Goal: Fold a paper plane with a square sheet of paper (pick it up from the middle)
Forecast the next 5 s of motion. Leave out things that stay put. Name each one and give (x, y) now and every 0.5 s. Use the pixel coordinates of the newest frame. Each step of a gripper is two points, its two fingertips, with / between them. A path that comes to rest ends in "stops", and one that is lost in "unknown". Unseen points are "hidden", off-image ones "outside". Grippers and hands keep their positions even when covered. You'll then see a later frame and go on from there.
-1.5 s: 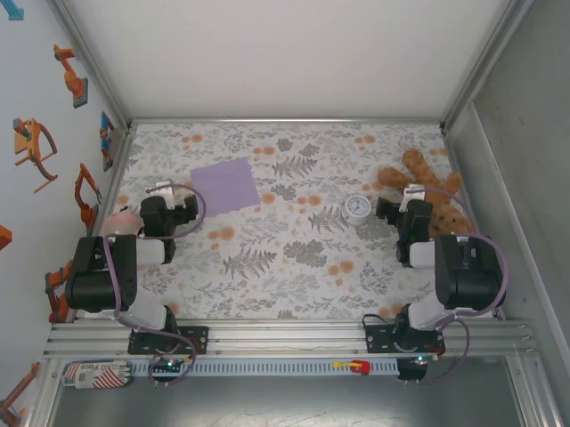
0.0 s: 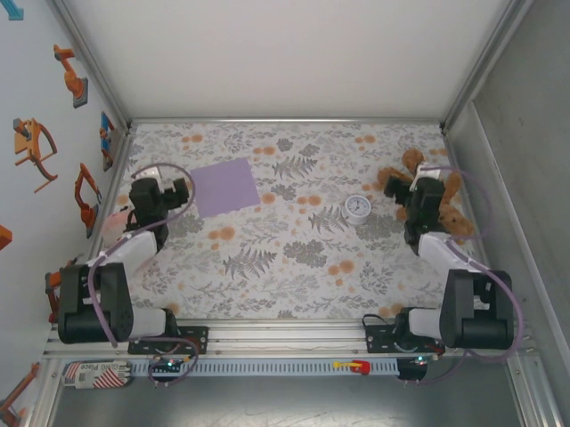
purple paper sheet: (225, 188) (225, 188) (225, 188) (231, 191) (260, 206) (285, 224) (285, 224) (285, 224) (283, 221) (278, 218) (273, 218)
robot's left gripper: (147, 188)/(178, 182) (179, 183)/(202, 169) (206, 190)/(225, 175) (223, 185)/(242, 172) (256, 205)/(275, 195) (279, 220)/(294, 211) (261, 213)/(274, 207) (264, 217)/(277, 210) (262, 219)/(278, 211) (263, 217)/(279, 206) (263, 218)/(276, 210)
robot's right gripper: (396, 176)/(427, 184) (373, 151)/(397, 167) (333, 153)/(353, 165) (322, 161)/(342, 172) (325, 168)/(346, 179) (316, 191)/(334, 199) (306, 211)/(315, 215) (305, 216)/(313, 219) (302, 215)/(310, 218) (288, 212)/(294, 215) (280, 214)/(286, 216)

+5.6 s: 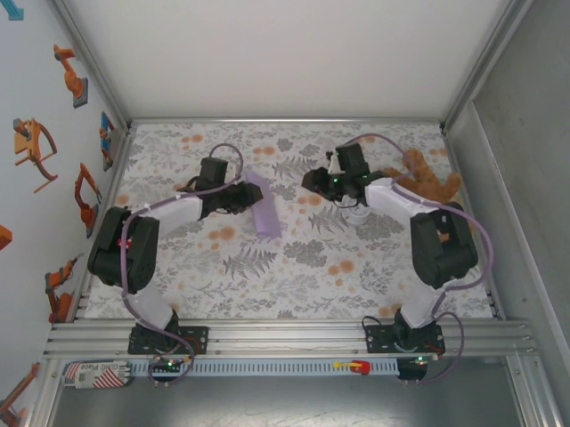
purple paper sheet: (263, 205) (268, 173) (269, 170) (268, 176) (278, 176) (288, 179) (281, 195) (276, 209) (277, 212) stops
robot's left gripper: (259, 200)/(264, 197) (263, 169)/(266, 165) (263, 166)/(265, 163) (260, 174)/(263, 171) (257, 178)/(263, 171) (217, 187)/(234, 170) (209, 198)/(228, 181) (226, 211)/(243, 195) (248, 215)/(263, 205) (257, 216)/(271, 207) (262, 217)/(275, 209)
robot's right gripper: (302, 184)/(311, 189) (289, 159)/(297, 169) (273, 165)/(280, 174) (277, 169)/(280, 173) (281, 174)/(281, 174) (317, 159)/(317, 159) (288, 187)/(288, 187) (275, 197)/(275, 197) (282, 204)/(282, 204) (286, 206)/(286, 206) (285, 209)/(285, 209)

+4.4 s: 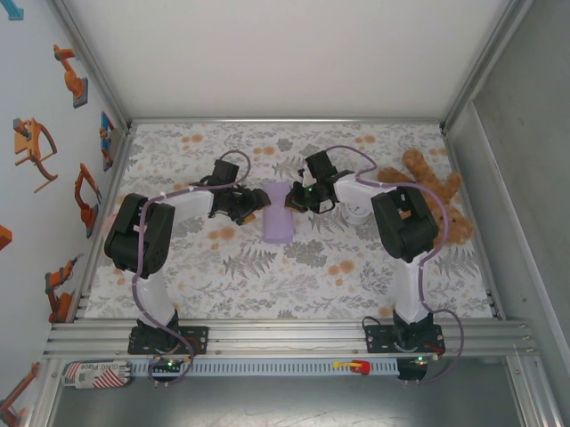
robot's left gripper: (256, 216)/(270, 206) (261, 216)/(274, 209) (262, 217)/(271, 213) stops
robot's right gripper: (285, 206)/(285, 206) (285, 208)/(286, 208) (289, 209)/(292, 211) (305, 201)/(310, 203) (305, 203)/(309, 205) (304, 203)/(308, 206) (303, 203)/(308, 206) (302, 205)/(307, 207) (294, 211)/(297, 213) (287, 210)/(290, 212) (286, 211)/(288, 212)

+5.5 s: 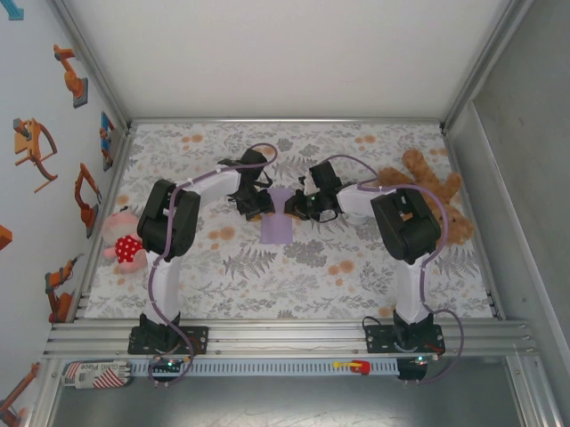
robot's left gripper: (261, 221)/(271, 218) (261, 221)/(271, 218) (261, 221)/(271, 218) (261, 217)/(274, 214) (274, 205)/(280, 203) (281, 216)/(282, 216) (278, 219)/(279, 219) (253, 222)/(254, 221) (275, 218)/(276, 217) (266, 227)/(267, 226) (271, 220)/(272, 219)

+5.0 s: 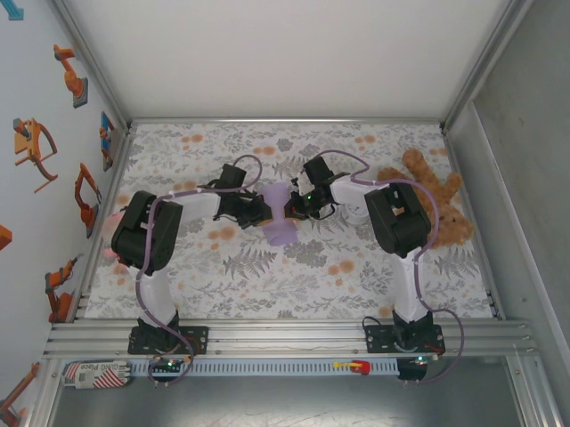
robot's left gripper: (272, 219)/(273, 219) (267, 213)/(268, 212) (260, 204)/(261, 203) (264, 202)/(265, 201) (254, 195)/(255, 194) (267, 203)/(268, 202) (250, 190)/(251, 189) (271, 210)/(272, 209) (275, 227)/(276, 226) (274, 229)/(275, 229) (257, 239)/(258, 238)

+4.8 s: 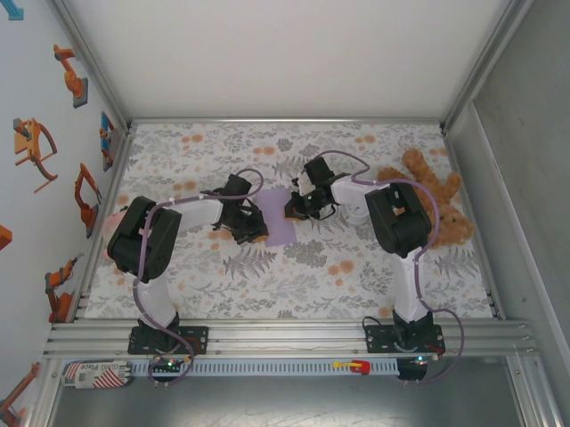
robot's left gripper: (265, 238)/(267, 237) (267, 221)/(268, 220) (264, 231)/(265, 230) (272, 229)/(273, 228) (266, 243)/(267, 243) (263, 237)/(264, 236) (269, 243)/(270, 242) (267, 226)/(269, 226) (274, 208)/(279, 205) stops
robot's right gripper: (287, 219)/(287, 219) (287, 219)/(287, 219) (287, 219)/(287, 219) (287, 219)/(287, 219) (287, 219)/(287, 219) (287, 217)/(287, 217) (287, 217)/(288, 217) (294, 207)/(294, 207) (301, 210)/(310, 214) (302, 225)/(310, 229) (301, 226)/(306, 229)

